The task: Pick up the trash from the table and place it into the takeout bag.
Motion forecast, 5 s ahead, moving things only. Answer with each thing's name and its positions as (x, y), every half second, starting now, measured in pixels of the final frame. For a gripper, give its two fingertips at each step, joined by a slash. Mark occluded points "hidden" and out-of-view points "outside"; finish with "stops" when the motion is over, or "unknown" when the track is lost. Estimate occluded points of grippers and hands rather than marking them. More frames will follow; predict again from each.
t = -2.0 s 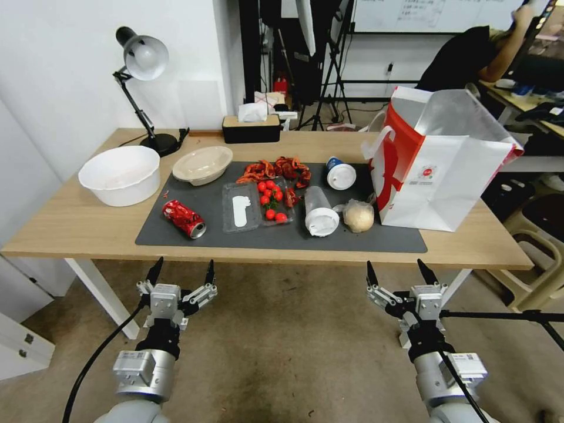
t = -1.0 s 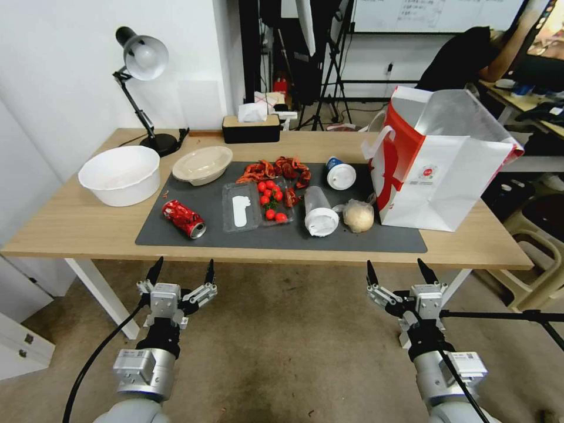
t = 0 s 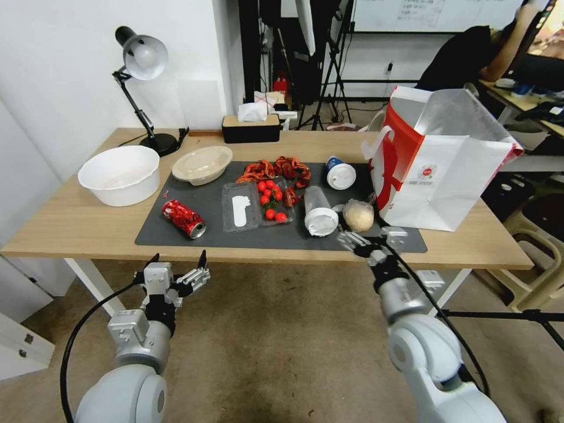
clear plastic cup with white lid: (320, 211) (320, 211) (321, 211) (324, 206) (360, 177) (417, 134) (474, 90) hidden hidden hidden hidden
robot's right gripper: (387, 218)/(348, 214) (366, 211)/(330, 209) (342, 212)/(307, 210) (337, 216)/(311, 215) (364, 165)/(336, 162) (447, 90)/(416, 82) (498, 77)/(465, 64) (492, 111)/(450, 92) (458, 104)/(414, 97) (424, 203)/(376, 204) (419, 245)/(372, 243)

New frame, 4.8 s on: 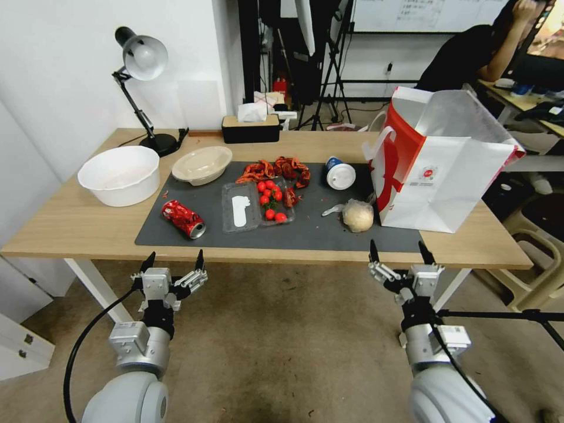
bun in plastic wrap: (357, 216) (357, 216) (357, 216) (357, 216) (357, 216) (357, 215) (357, 207) (370, 156) (426, 103) (475, 97) hidden
robot's right gripper: (422, 235)/(375, 234) (410, 255)/(366, 252) (411, 234)/(368, 230) (385, 216)/(349, 212) (379, 211)/(347, 208) (370, 215)/(349, 213) (362, 216)/(359, 215) (368, 163)/(366, 162) (465, 71)/(462, 70) (483, 103)/(473, 100) (489, 117)/(452, 105)

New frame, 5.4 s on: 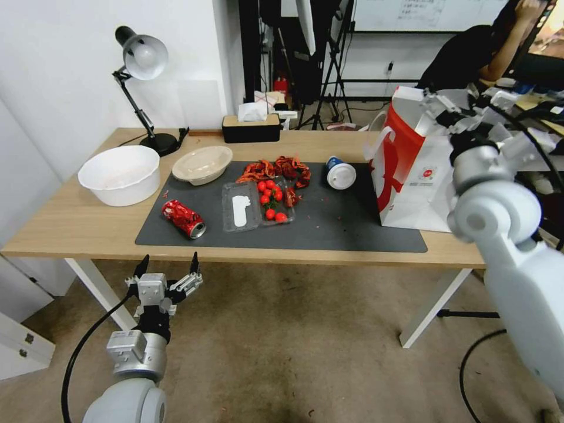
robot's right gripper: (468, 90)/(427, 75) (413, 146)/(366, 151) (404, 223)/(356, 227) (404, 263)/(359, 263) (394, 282)/(352, 281) (394, 285)/(353, 284) (395, 260)/(355, 256) (377, 209)/(343, 202) (364, 177)/(332, 168) (361, 170)/(331, 161) (357, 170)/(328, 163)

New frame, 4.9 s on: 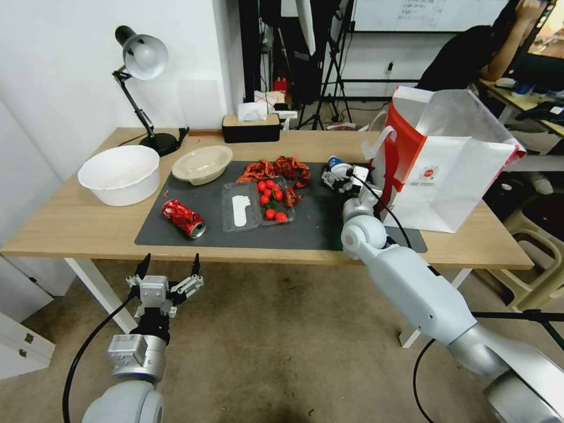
blue paper cup with white lid: (339, 174) (337, 171) (338, 170) (337, 162) (332, 142) (328, 90) (430, 74) hidden hidden hidden hidden
robot's right gripper: (358, 170)/(329, 162) (354, 172)/(324, 165) (353, 173)/(329, 168) (351, 170)/(332, 165) (349, 149)/(329, 144) (349, 96)/(326, 90) (468, 63)/(437, 56) (499, 112)/(460, 104) (513, 101)/(463, 88) (496, 64)/(452, 50) (452, 94)/(408, 94)

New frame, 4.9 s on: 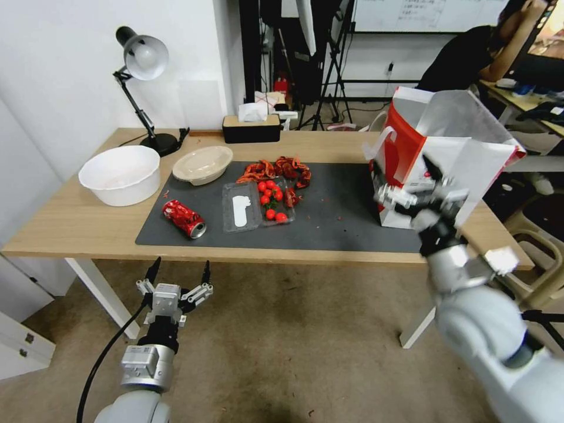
red soda can: (184, 219) (184, 219) (184, 219) (184, 219) (184, 219) (184, 219) (184, 219) (184, 219) (183, 218) (179, 217) (190, 200)
robot's left gripper: (160, 258)/(207, 261) (162, 260)/(208, 263) (165, 262)/(210, 267) (164, 260)/(209, 264) (174, 247)/(217, 250) (176, 245)/(218, 247) (175, 228)/(215, 223) (174, 223)/(211, 217) (170, 225)/(207, 219) (172, 222)/(194, 218) (170, 220)/(188, 218)
robot's right gripper: (463, 80)/(419, 76) (425, 192)/(376, 196) (426, 258)/(378, 254) (421, 270)/(374, 265) (420, 266)/(374, 261) (420, 265)/(374, 259) (417, 260)/(370, 255) (417, 260)/(370, 255) (415, 259)/(369, 254) stops

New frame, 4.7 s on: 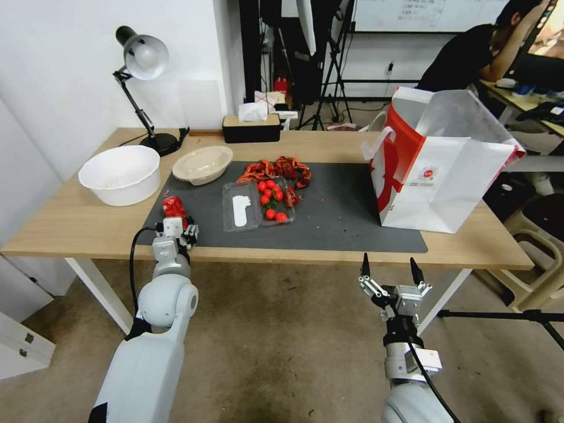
red soda can: (176, 217) (200, 189) (234, 160) (308, 121) (385, 90) (427, 88) (448, 93) hidden hidden hidden hidden
robot's left gripper: (170, 221)/(191, 218) (170, 220)/(188, 217) (181, 206)/(198, 205) (250, 149)/(266, 156) (355, 100)/(371, 111) (436, 86)/(454, 97) (442, 94)/(460, 105) (420, 83)/(457, 104) (324, 84)/(359, 98) (266, 111)/(299, 123) (222, 140)/(257, 150)

